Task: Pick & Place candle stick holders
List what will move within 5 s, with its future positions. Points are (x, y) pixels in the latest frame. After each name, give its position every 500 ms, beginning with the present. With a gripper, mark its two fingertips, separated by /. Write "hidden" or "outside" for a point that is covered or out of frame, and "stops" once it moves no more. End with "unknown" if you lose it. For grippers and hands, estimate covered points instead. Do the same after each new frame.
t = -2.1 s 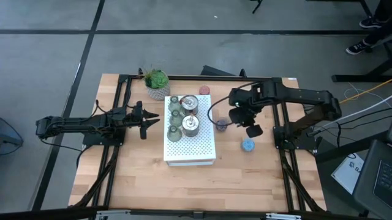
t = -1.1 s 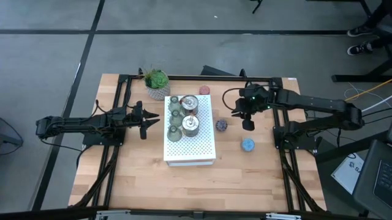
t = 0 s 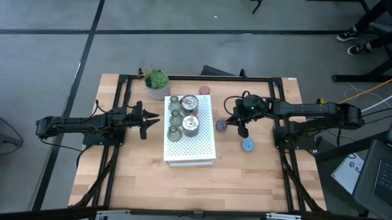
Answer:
purple glass candle holder: (222, 125) (222, 125) (222, 125) (222, 125) (222, 125) (222, 125) (222, 125) (222, 126) (224, 127) (225, 126) (224, 114)
right gripper: (226, 121)/(225, 124) (225, 121)/(225, 124) (222, 120)/(222, 127) (221, 120)/(222, 128) (220, 120)/(221, 130) (220, 120)/(220, 131) (220, 121)/(220, 130) (219, 122)/(219, 131) (222, 123)/(221, 132) (223, 122)/(222, 130) (221, 109)/(220, 119)

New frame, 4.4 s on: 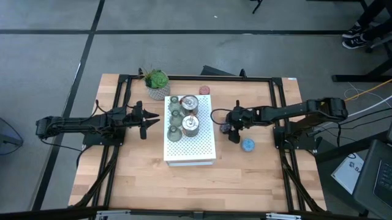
purple glass candle holder: (225, 128) (224, 116) (222, 104) (217, 105) (209, 115) (206, 118) stops
right gripper: (224, 124)/(223, 133) (222, 111)/(221, 121) (220, 99)/(218, 109) (215, 99)/(213, 110) (207, 109)/(205, 120) (204, 111)/(204, 124) (206, 109)/(206, 124) (206, 99)/(205, 115) (213, 81)/(210, 95) (223, 62)/(216, 72) (217, 62)/(213, 71)

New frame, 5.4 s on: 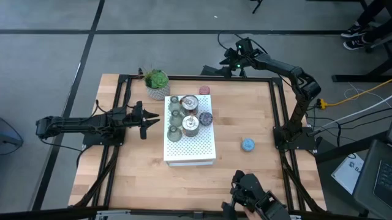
pink glass candle holder: (205, 91) (205, 91) (205, 91) (205, 91) (205, 91) (206, 92) (209, 92) (213, 93) (218, 94) (224, 96) (232, 104)
right gripper: (219, 63)/(214, 72) (206, 74)/(208, 85) (206, 79)/(209, 90) (205, 82)/(208, 92) (202, 85)/(206, 94) (204, 86)/(206, 96) (208, 88)/(209, 99) (212, 90)/(213, 101) (218, 91)/(217, 102) (224, 93)/(222, 103) (232, 100)/(229, 111)

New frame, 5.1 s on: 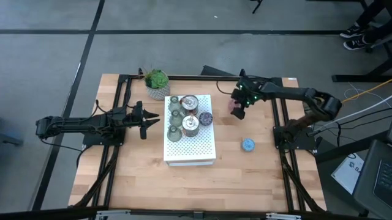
pink glass candle holder: (234, 106) (233, 116) (232, 120) (232, 123) stops
right gripper: (234, 102)/(230, 113) (233, 113)/(230, 124) (232, 117)/(230, 132) (231, 121)/(231, 139) (232, 120)/(232, 138) (234, 120)/(234, 136) (235, 119)/(235, 135) (235, 117)/(235, 132) (233, 117)/(233, 131) (229, 119)/(229, 131) (228, 121)/(228, 131)

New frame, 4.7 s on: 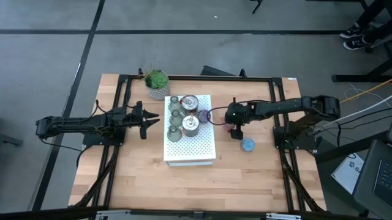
pink glass candle holder: (230, 126) (230, 126) (232, 124) (236, 110) (227, 94) (217, 97) (207, 101) (205, 102) stops
right gripper: (228, 120)/(228, 131) (228, 121)/(228, 131) (230, 119)/(230, 129) (232, 106)/(231, 117) (226, 89)/(224, 101) (216, 91)/(215, 105) (207, 94)/(205, 108) (204, 94)/(203, 109) (203, 94)/(203, 109) (215, 94)/(217, 110) (222, 98)/(223, 115)

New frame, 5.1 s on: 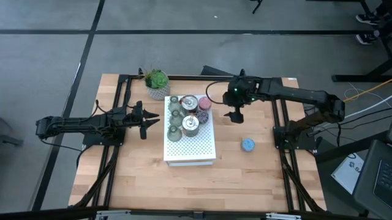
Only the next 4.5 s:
right gripper: (223, 99)/(224, 116) (220, 100)/(219, 116) (219, 100)/(218, 115) (218, 102)/(217, 114) (223, 105)/(222, 113) (230, 104)/(230, 108) (235, 99)/(234, 103) (227, 100)/(226, 103) (217, 96)/(216, 99) (211, 101)/(211, 104)

